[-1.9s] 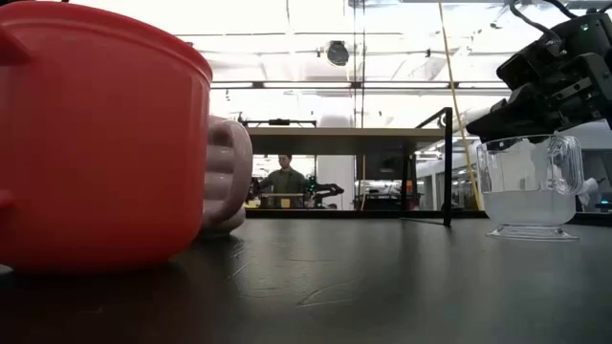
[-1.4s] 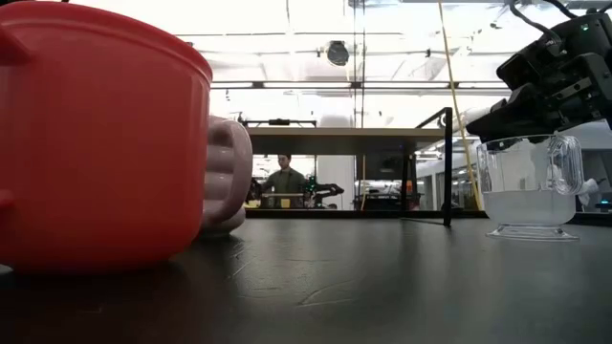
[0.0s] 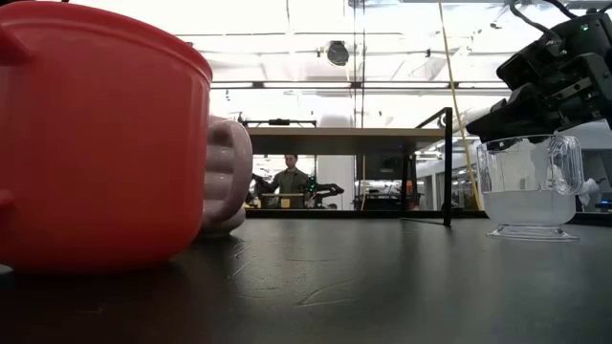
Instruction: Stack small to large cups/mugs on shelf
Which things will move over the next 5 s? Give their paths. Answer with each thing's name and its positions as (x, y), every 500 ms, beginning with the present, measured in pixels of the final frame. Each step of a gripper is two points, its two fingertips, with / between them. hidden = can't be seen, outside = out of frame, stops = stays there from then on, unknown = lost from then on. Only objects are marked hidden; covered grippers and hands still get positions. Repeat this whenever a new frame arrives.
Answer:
left gripper: (120, 122)/(120, 122) (120, 103)/(123, 104) (121, 84)/(126, 87) (122, 65)/(129, 69) (143, 32)/(143, 49) (177, 35)/(160, 55) (190, 56)/(162, 70) (187, 76)/(153, 84) (204, 92)/(153, 96) (211, 96)/(155, 102) (219, 106)/(160, 112)
right gripper: (466, 127)/(481, 139) (462, 109)/(479, 132) (459, 91)/(477, 125) (456, 74)/(475, 118) (452, 83)/(477, 121) (451, 93)/(478, 127) (452, 99)/(478, 130) (453, 103)/(479, 133) (454, 106)/(480, 134) stops

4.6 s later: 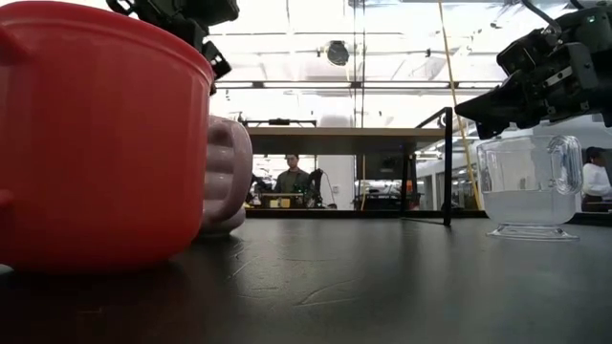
pink ribbed mug: (202, 176) (202, 176) (202, 176) (202, 176) (202, 176) (202, 176) (202, 176) (202, 176) (201, 174) (200, 162) (201, 134)
left gripper: (211, 97)/(156, 103) (221, 108)/(161, 114) (211, 122)/(165, 125) (211, 130)/(171, 132) (214, 136)/(179, 137) (216, 140)/(184, 142) (216, 145)/(193, 146) (215, 147)/(202, 148) (213, 147)/(205, 148) (214, 136)/(207, 137) (210, 109)/(203, 110)

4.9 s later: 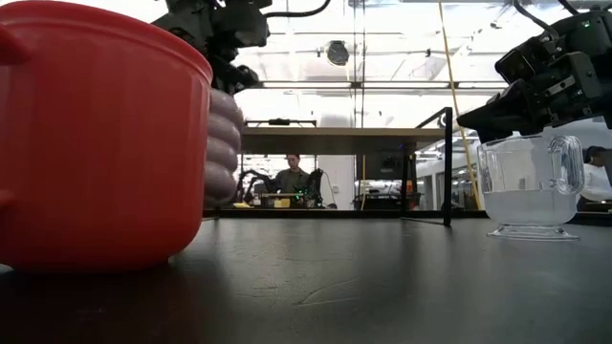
pink ribbed mug: (198, 148) (213, 79) (195, 55) (217, 40) (236, 40) (241, 57) (241, 78) (240, 87) (242, 89) stops
left gripper: (211, 121)/(205, 122) (205, 62)/(198, 63) (177, 41)/(170, 41) (195, 29)/(190, 31) (218, 29)/(213, 31) (231, 43)/(226, 44) (235, 61)/(230, 61) (235, 71)/(230, 71) (238, 73)/(233, 73) (238, 74)/(233, 74) (240, 77)/(231, 77)

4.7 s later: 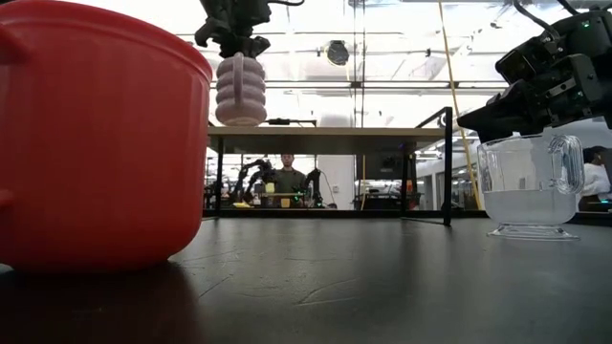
left gripper: (237, 75)/(232, 75) (242, 79)/(230, 79) (248, 84)/(229, 83) (251, 61)/(225, 54) (248, 25)/(222, 11) outside outside (153, 62)/(110, 57) (125, 68)/(74, 59) outside outside

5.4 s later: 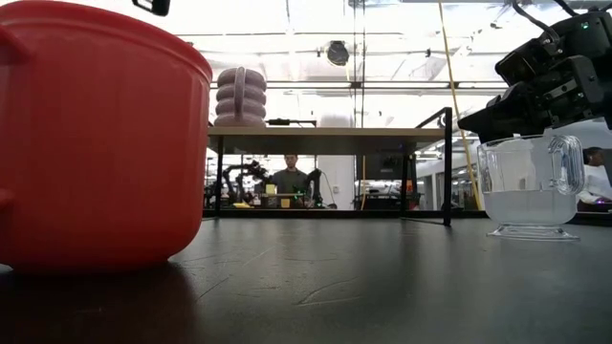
left gripper: outside outside outside outside (149, 18)/(96, 0) (179, 29)/(117, 0) (179, 24)/(118, 0) (189, 36)/(144, 10) (195, 81)/(146, 59) (191, 101)/(150, 76) (172, 129)/(145, 114)

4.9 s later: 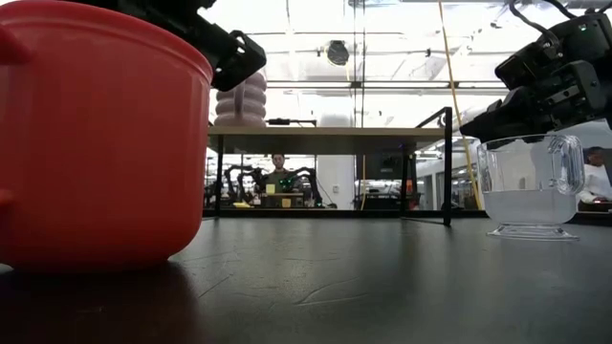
red mug: (94, 137) (89, 137) (79, 138) (134, 108) (180, 33) (159, 36) (159, 65) (178, 93) (235, 45) (281, 3) (296, 7)
left gripper: (173, 129)/(143, 113) (168, 129)/(150, 119) (173, 121)/(160, 116) (185, 82)/(174, 78) (187, 0)/(178, 0) (153, 6)/(144, 6) (151, 34)/(143, 34) (163, 70)/(156, 73) (215, 46)/(211, 51) (265, 0)/(261, 5) (283, 0)/(280, 4)

